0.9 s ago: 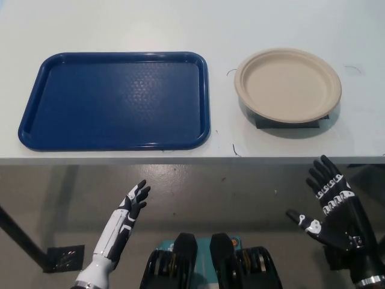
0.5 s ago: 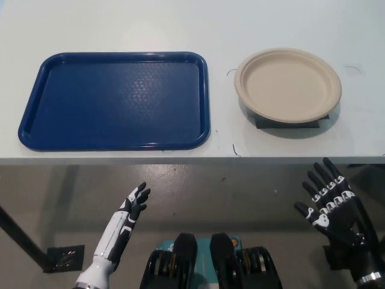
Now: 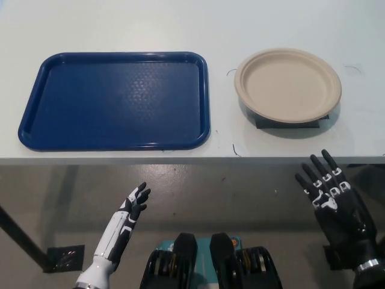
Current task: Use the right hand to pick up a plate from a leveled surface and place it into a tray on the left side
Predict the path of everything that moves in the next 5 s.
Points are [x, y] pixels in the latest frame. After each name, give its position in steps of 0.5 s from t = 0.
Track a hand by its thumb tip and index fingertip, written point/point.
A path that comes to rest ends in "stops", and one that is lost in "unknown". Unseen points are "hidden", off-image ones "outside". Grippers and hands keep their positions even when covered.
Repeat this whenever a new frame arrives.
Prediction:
left hand: [146, 206]/[145, 183] [146, 201]/[146, 179] [147, 198]/[147, 176] [147, 196]/[147, 175] [147, 194]/[147, 173] [147, 193]/[147, 172] [147, 192]/[147, 170] [148, 188]/[147, 167] stops
right hand: [297, 175]/[324, 151] [307, 156]/[315, 136] [313, 146]/[310, 130] [311, 148]/[309, 137] [310, 142]/[310, 135] [307, 130]/[308, 125] [303, 129]/[302, 125] [295, 119]/[297, 122] [296, 115]/[299, 120] [296, 111]/[302, 117] [307, 111]/[314, 118]

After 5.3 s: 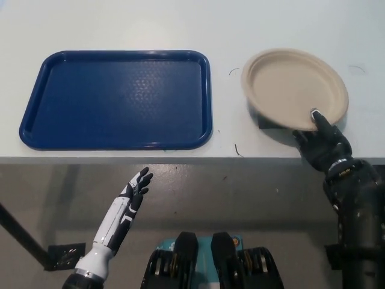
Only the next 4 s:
beige paper plate: [295, 90] [294, 56] [240, 51] [164, 60] [140, 70] [130, 76] [135, 81] [141, 93] [141, 93]
left hand: [147, 189]/[147, 168] [147, 189]/[148, 168] [147, 189]/[147, 167] [148, 190]/[149, 168] [149, 191]/[150, 169] [150, 192]/[151, 170] [150, 194]/[151, 172] [150, 198]/[151, 176] [149, 201]/[150, 179]
right hand: [314, 111]/[322, 119] [315, 88]/[330, 96] [257, 81]/[271, 85] [176, 79]/[192, 78] [142, 91]/[162, 83] [135, 99]/[153, 81] [175, 126]/[190, 99] [236, 199]/[250, 158] [255, 268]/[268, 204]

